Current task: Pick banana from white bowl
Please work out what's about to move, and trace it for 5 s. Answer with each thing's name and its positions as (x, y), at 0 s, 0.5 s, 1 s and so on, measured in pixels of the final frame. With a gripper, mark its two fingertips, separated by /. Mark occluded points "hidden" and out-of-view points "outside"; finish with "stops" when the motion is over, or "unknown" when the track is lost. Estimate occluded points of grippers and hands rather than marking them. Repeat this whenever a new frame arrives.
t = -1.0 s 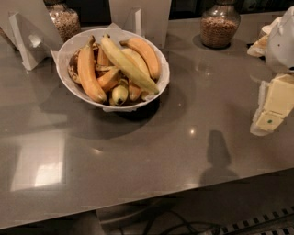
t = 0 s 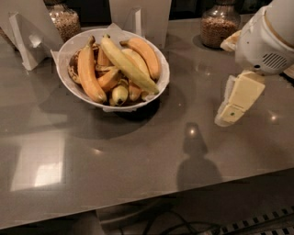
long yellow-green banana: (128, 66) (128, 66) (128, 66) (128, 66) (128, 66) (128, 66) (128, 66) (128, 66) (128, 65) (129, 61) (132, 52)
robot gripper: (221, 123)/(222, 46) (188, 109)/(199, 41) (160, 95)/(181, 35) (157, 93)/(179, 34) (145, 86)/(163, 41) (133, 80)/(145, 51) (126, 81)/(137, 58) (124, 81)/(134, 61) (124, 77)/(134, 61) (125, 74)/(134, 56) (129, 67)/(138, 48)

